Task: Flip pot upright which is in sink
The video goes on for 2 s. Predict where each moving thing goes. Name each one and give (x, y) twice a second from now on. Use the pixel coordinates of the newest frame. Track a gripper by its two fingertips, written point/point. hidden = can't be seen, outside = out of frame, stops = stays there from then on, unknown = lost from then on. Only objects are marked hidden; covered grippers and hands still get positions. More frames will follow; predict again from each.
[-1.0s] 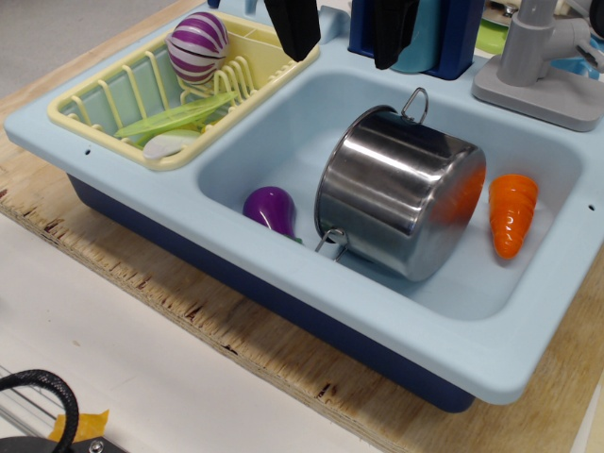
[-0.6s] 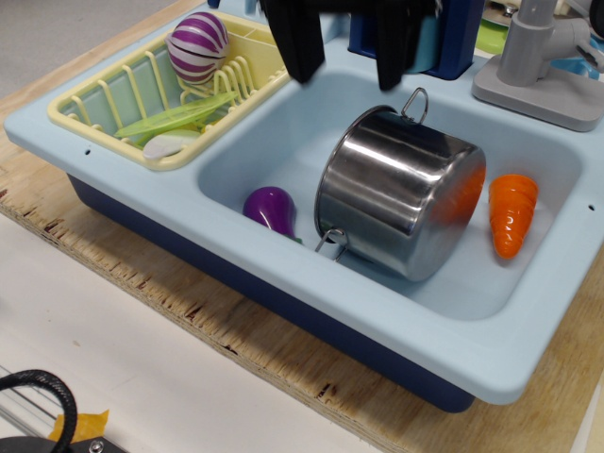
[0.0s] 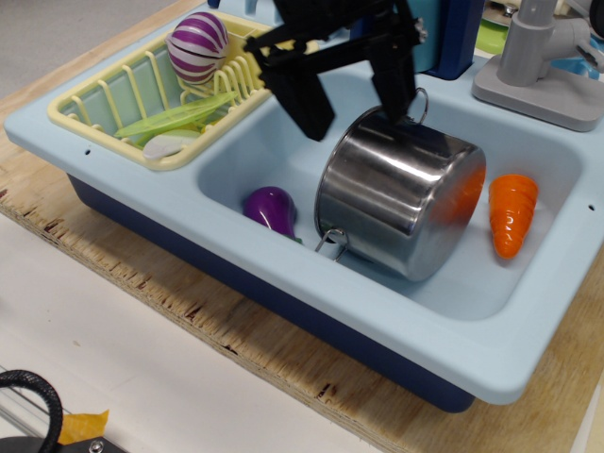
stainless steel pot: (399, 192) (405, 199) (420, 224) (398, 194) (376, 138)
black robot gripper: (319, 139)/(396, 122) (369, 158)/(435, 136) (455, 172)/(477, 167) (451, 159)/(465, 158) (425, 112)/(437, 112)

